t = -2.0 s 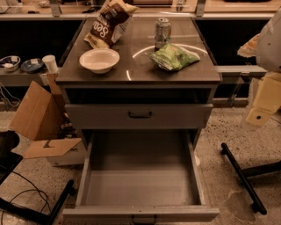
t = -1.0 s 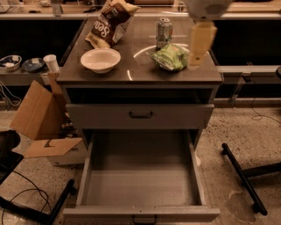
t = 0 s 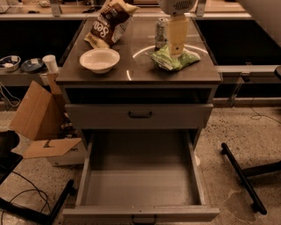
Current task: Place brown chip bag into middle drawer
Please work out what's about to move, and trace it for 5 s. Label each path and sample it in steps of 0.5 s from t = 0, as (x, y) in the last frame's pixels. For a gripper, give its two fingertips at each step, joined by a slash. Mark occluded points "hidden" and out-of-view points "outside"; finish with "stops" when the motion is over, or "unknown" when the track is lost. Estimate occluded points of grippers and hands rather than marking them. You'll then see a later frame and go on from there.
brown chip bag: (110, 24) (110, 24) (110, 24) (110, 24) (110, 24) (110, 24) (110, 24) (110, 24) (111, 24) (111, 22) (111, 17)
robot gripper: (175, 57)/(166, 5) (168, 47)/(159, 5) (161, 36)/(151, 4) (155, 34)/(146, 5) (149, 33)/(140, 5) (140, 31)/(132, 6) (126, 30)/(117, 9) (122, 33)/(112, 11) (119, 32)/(111, 17) (117, 28)/(112, 20) (117, 21)/(112, 15)

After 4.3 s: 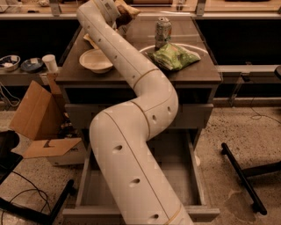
brown chip bag: (112, 24) (111, 18) (111, 13) (113, 6) (127, 0) (147, 0) (163, 10) (173, 28) (175, 54) (167, 83) (159, 112)
robot gripper: (117, 30)/(112, 22) (117, 23)/(112, 16) (116, 17)/(112, 11) outside outside outside outside (177, 28)/(175, 21) (178, 55)/(176, 48) (168, 84)/(167, 77) (158, 113)/(157, 106)

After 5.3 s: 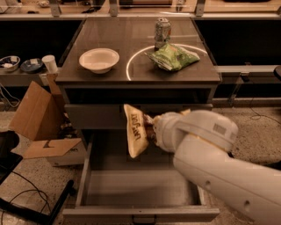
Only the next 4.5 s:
brown chip bag: (153, 131) (145, 151) (137, 170) (128, 173) (124, 167) (124, 170) (120, 185) stops
robot gripper: (151, 133)/(151, 126) (143, 151)/(143, 144) (135, 169)/(136, 163) (124, 172)/(126, 164) (119, 167)/(122, 158) (119, 172)/(125, 147) (120, 184)/(127, 136) (123, 184)/(134, 131) (125, 193)/(143, 132) (127, 199)/(150, 132)

